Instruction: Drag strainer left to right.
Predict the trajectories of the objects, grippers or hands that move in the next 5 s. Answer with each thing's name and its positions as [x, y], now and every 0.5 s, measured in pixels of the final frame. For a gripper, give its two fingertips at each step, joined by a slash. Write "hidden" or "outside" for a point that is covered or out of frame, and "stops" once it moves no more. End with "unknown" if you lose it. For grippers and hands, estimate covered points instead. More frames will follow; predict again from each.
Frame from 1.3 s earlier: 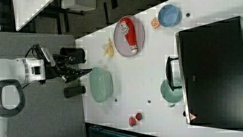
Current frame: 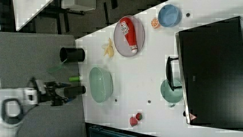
green oval strainer: [101, 85] [101, 85] [101, 85] [101, 86] [103, 87] [107, 86] [114, 84] [123, 82] [132, 80] [141, 79] [143, 79]
robot gripper: [71, 85]/[76, 98] [83, 84]/[86, 97] [95, 83]/[97, 96] [101, 83]/[103, 96] [105, 83]/[108, 96] [110, 82]/[113, 95] [120, 79]/[122, 93] [131, 77]/[133, 91] [140, 75]/[142, 90] [150, 73]/[151, 89] [135, 75]/[138, 92]

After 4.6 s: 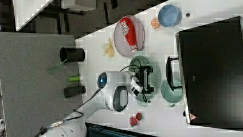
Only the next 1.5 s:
robot gripper: [153, 73]/[154, 89] [129, 76]/[132, 93] [105, 79]/[111, 97] [84, 81]/[92, 100]

